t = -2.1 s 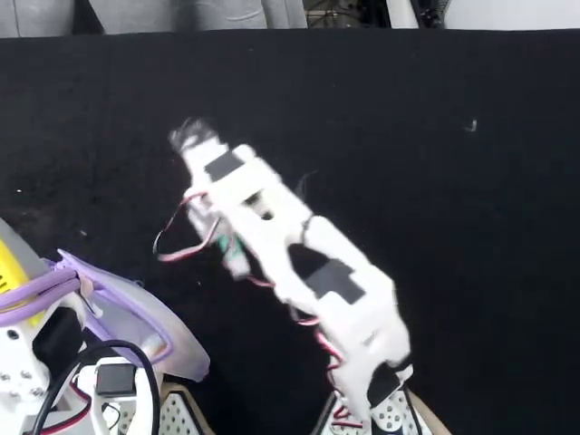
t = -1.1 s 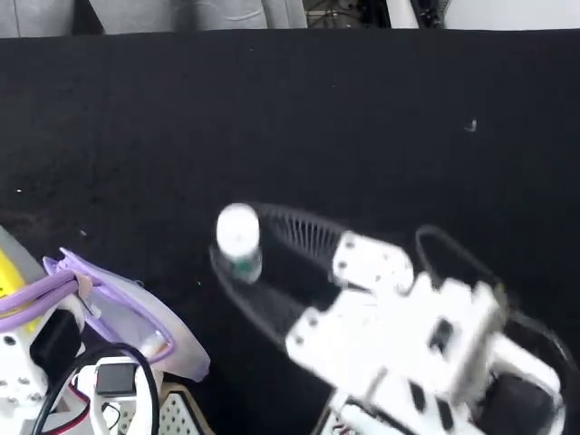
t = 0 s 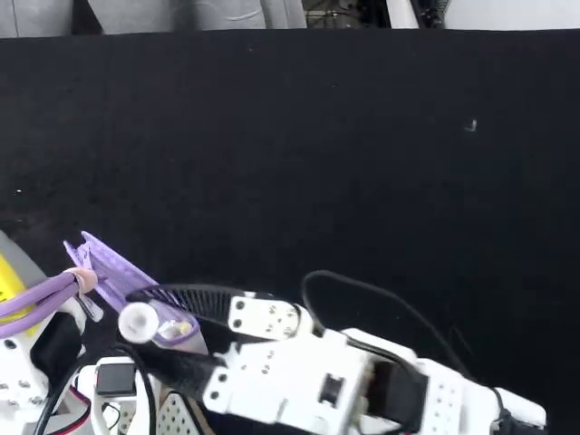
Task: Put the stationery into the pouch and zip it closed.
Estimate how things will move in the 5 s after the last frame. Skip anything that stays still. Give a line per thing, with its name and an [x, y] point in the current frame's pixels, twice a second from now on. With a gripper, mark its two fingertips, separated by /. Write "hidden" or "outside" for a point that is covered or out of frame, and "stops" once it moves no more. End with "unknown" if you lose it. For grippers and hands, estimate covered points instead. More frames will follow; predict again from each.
green and white glue stick: [144, 321] [140, 262] [154, 251] hidden hidden hidden [135, 310] [149, 264] [169, 203] [182, 180] [246, 217]
translucent purple zipper pouch: [140, 299] [151, 290] [157, 294] [152, 298] [150, 293] [151, 282] [152, 271] [178, 223] [214, 168] [234, 158] [203, 230]
left gripper: [0, 213]/[0, 224] [0, 211]/[0, 222] [0, 211]/[0, 222] [0, 213]/[0, 224] outside outside outside outside [207, 0]/[218, 0] [217, 0]/[229, 0] [187, 0]/[198, 1]
right gripper: [116, 342]/[127, 295] [113, 274]/[130, 237] [110, 241]/[145, 187] [107, 244]/[148, 178] [164, 213]/[214, 156] [266, 151]/[336, 108] [367, 88]/[458, 59] [429, 35]/[527, 22] [458, 0]/[556, 0] [469, 0]/[566, 0] [455, 4]/[549, 2]

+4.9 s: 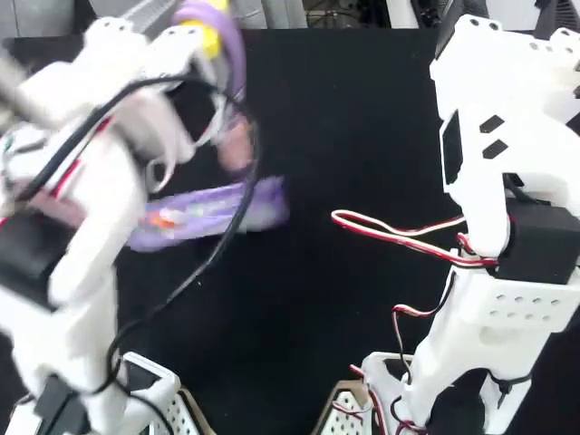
green and white glue stick: [246, 217] hidden hidden hidden hidden hidden hidden hidden hidden [241, 287] [240, 281]
translucent purple zipper pouch: [207, 216] [188, 287] [194, 286] [194, 286] [214, 274] [210, 270] [208, 268] [213, 266] [220, 265] [221, 263] [211, 258]
left gripper: [201, 0]/[214, 0] [128, 0]/[136, 4] [128, 14]/[137, 17] [129, 14]/[138, 17] [155, 0]/[165, 3] [156, 0]/[166, 2] [156, 0]/[166, 2] [110, 15]/[120, 17] [53, 35]/[62, 35] [19, 46]/[27, 46] outside
right gripper: [469, 0]/[566, 0] [402, 21]/[480, 9] [352, 178]/[426, 133] [280, 309]/[337, 217] [198, 329]/[232, 238] [222, 316]/[265, 230] [201, 304]/[242, 228] [212, 287]/[242, 233] [234, 268]/[252, 238] [248, 258]/[259, 242] [250, 261]/[262, 245]

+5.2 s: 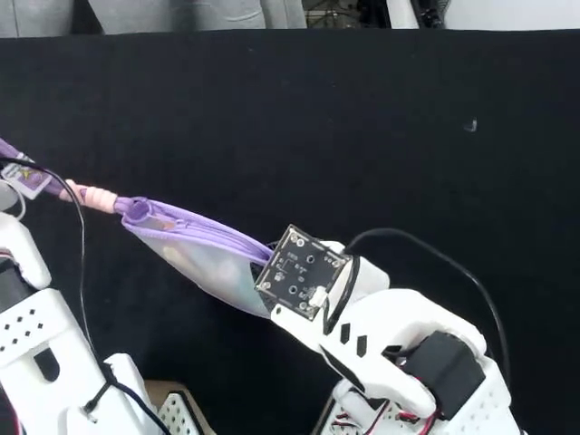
green and white glue stick: [240, 279] [199, 296] [157, 313] [132, 320] [142, 304] [163, 287] [173, 282] stops
translucent purple zipper pouch: [208, 256] [165, 273] [122, 290] [104, 290] [141, 259] [182, 237] [192, 241] [198, 243] stops
left gripper: outside outside outside outside [69, 43]/[72, 46] [183, 31]/[195, 33] [211, 83]/[233, 83] [218, 123]/[241, 122] [192, 146]/[206, 147] [166, 176]/[177, 177] [139, 207]/[148, 208]
right gripper: [251, 263]/[263, 247] [256, 266]/[269, 248] [260, 270]/[275, 249] [268, 261]/[283, 242] [323, 221]/[338, 212] [399, 186]/[413, 182] [407, 186]/[420, 183] [411, 184]/[423, 182] [406, 184]/[418, 182] [387, 197]/[400, 195] [368, 210]/[383, 207]

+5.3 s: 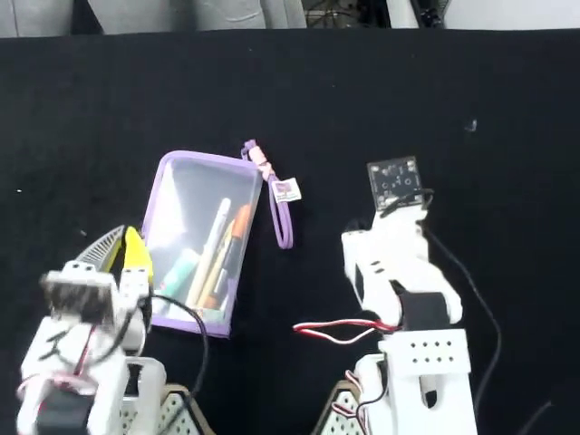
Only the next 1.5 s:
left gripper: [123, 226]/[130, 227] [122, 253]/[131, 254] [120, 266]/[129, 267] [111, 270]/[121, 271]
right gripper: [357, 218]/[372, 215] [351, 247]/[365, 242] [354, 261]/[368, 257] [358, 270]/[372, 266]

